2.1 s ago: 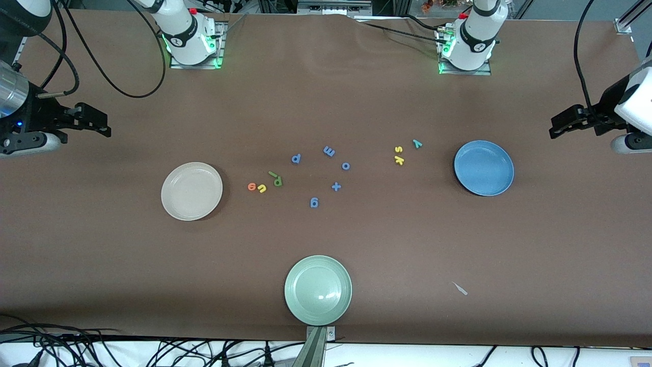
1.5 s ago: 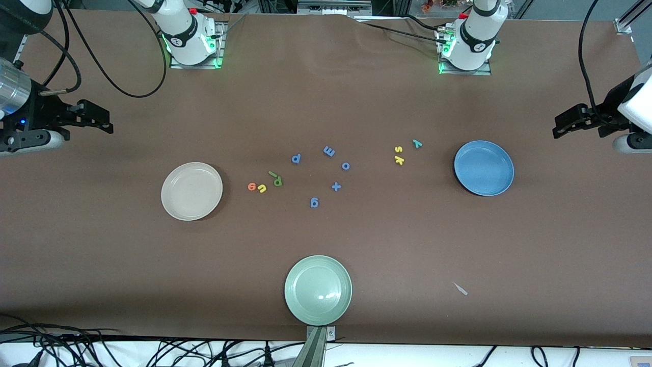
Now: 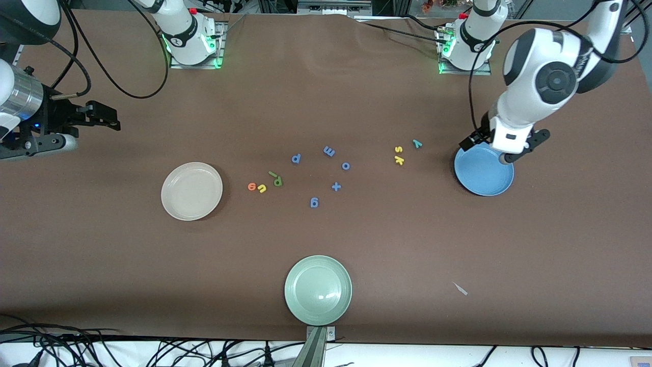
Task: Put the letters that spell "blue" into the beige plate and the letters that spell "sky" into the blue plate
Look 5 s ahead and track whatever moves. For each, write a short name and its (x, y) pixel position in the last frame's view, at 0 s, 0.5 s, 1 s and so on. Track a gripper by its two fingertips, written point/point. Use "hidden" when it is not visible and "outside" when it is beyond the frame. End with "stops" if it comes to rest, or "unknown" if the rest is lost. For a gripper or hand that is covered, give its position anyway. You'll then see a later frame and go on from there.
teal letter y: (417, 144) (417, 144) (417, 144) (417, 144) (417, 144) (417, 144) (417, 144) (417, 144) (418, 145) (426, 150) (447, 158)
robot's left gripper: (466, 146)/(491, 129) (441, 143)/(461, 125) (433, 150)/(448, 131) (422, 154)/(435, 137) (412, 151)/(423, 136) (412, 148)/(421, 137) (412, 147)/(420, 137) (413, 146)/(419, 138) (414, 144)/(417, 140) (416, 146)/(418, 144) (444, 158)/(445, 156)
robot's right gripper: (80, 134)/(118, 127) (90, 137)/(126, 130) (127, 153)/(161, 146) (183, 175)/(215, 173) (219, 183)/(248, 182) (229, 179)/(257, 178) (231, 178)/(259, 177) (231, 175)/(257, 174) (230, 172)/(255, 171) (240, 176)/(265, 173) (237, 180)/(262, 177)

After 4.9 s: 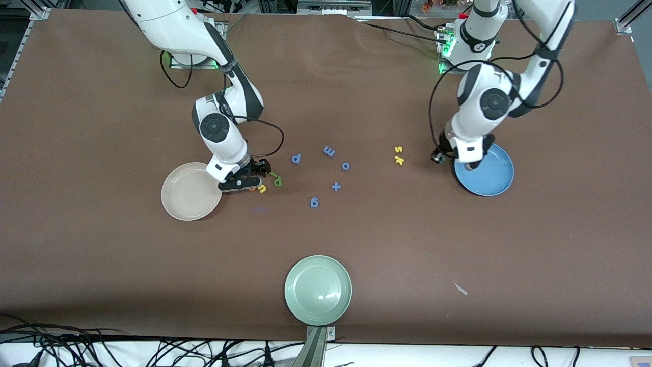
teal letter y: (436, 157) (491, 162) (489, 166) (490, 167) hidden (490, 167) (490, 167) (490, 167) (490, 167) (490, 167) hidden
yellow letter u: (262, 189) (262, 189) (261, 192) (260, 193) hidden hidden hidden hidden (251, 197) (227, 198) (215, 197)
robot's left gripper: (433, 156)/(435, 153) (489, 161)/(491, 158) (488, 162)/(496, 153) (467, 162)/(476, 152) (442, 160)/(450, 149) (418, 157)/(425, 146) (406, 157)/(413, 146) (402, 159)/(409, 148) (396, 162)/(403, 150) (397, 166)/(402, 155) (397, 166)/(402, 157)
robot's right gripper: (238, 179)/(263, 176) (236, 185)/(261, 181) (238, 192)/(262, 189) (238, 193)/(261, 189) (241, 197)/(263, 194) (245, 198)/(263, 195) (247, 198)/(262, 196) (249, 198)/(259, 196) (246, 197)/(255, 196) (221, 199)/(231, 197) (205, 193)/(216, 190)

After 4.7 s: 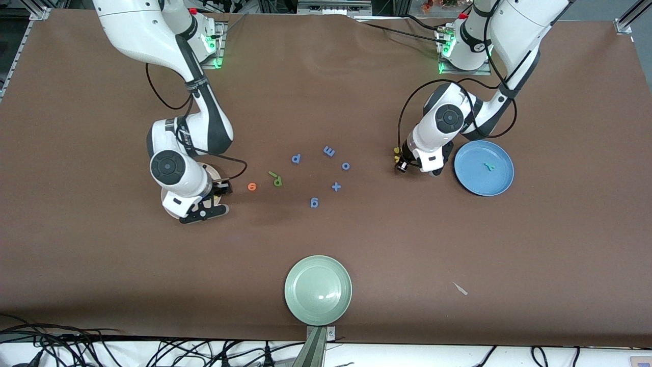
yellow letter k: (398, 160) (416, 162) (435, 164) (453, 166) (464, 168) (465, 167) hidden (465, 167) stops
orange letter e: (252, 187) (252, 187) (252, 187) (252, 187) (252, 187) (252, 187) (251, 188) hidden hidden hidden (213, 183)
robot's left gripper: (397, 167)/(403, 156) (397, 166)/(401, 158) (403, 170)/(406, 164) (452, 172)/(455, 166) (471, 170)/(475, 164) (461, 170)/(469, 158) (426, 159)/(434, 147) (406, 152)/(412, 140) (399, 151)/(405, 139) stops
robot's right gripper: (209, 197)/(220, 195) (202, 192)/(219, 188) (221, 182)/(242, 180) (244, 179)/(264, 179) (242, 181)/(262, 181) (240, 184)/(258, 183) (241, 187)/(255, 187) (243, 188)/(251, 188) (209, 189)/(217, 188) (201, 173)/(218, 171) (219, 168)/(241, 167)

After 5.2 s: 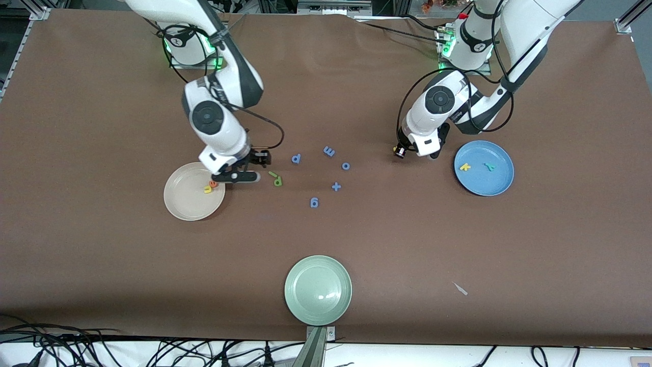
yellow letter s: (396, 149) hidden hidden (396, 149) (396, 149) hidden hidden hidden hidden (485, 167) (482, 169)
green letter l: (273, 174) hidden hidden hidden hidden hidden hidden (201, 183) hidden (201, 185) (201, 185)
robot's left gripper: (396, 153)/(401, 142) (395, 153)/(400, 141) (395, 153)/(400, 141) (399, 156)/(403, 145) (398, 156)/(402, 146) (396, 155)/(400, 145) (395, 153)/(398, 145) (403, 158)/(406, 151) (450, 166)/(453, 159) (486, 166)/(489, 159) (490, 169)/(497, 153)
robot's right gripper: (240, 166)/(262, 166) (259, 168)/(280, 168) (262, 172)/(283, 171) (266, 174)/(279, 173) (265, 177)/(271, 176) (256, 179)/(259, 179) (208, 184)/(211, 183) (189, 183)/(201, 179) (209, 187)/(229, 182) (257, 180)/(279, 179) (268, 180)/(288, 180)

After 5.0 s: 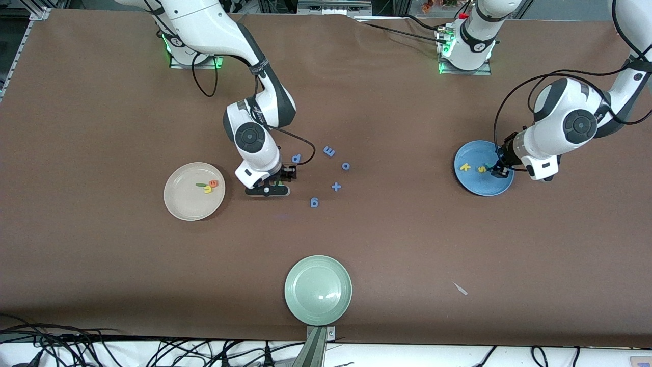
robot's left gripper: (490, 169)/(497, 153) (506, 183)/(514, 157) (541, 183)/(555, 157) (580, 169)/(597, 146) (569, 158)/(593, 137) (574, 149)/(602, 131) (575, 139)/(610, 130) (549, 139)/(587, 136) (552, 139)/(592, 136) (557, 138)/(599, 137) (556, 136)/(599, 135)
robot's right gripper: (268, 180)/(288, 180) (268, 181)/(286, 181) (272, 182)/(280, 182) (238, 187)/(246, 186) (181, 189)/(189, 187) (170, 192)/(194, 186) (180, 186)/(210, 183) (164, 176)/(199, 171) (134, 149)/(171, 141) (109, 124)/(147, 118) (102, 127)/(142, 121)

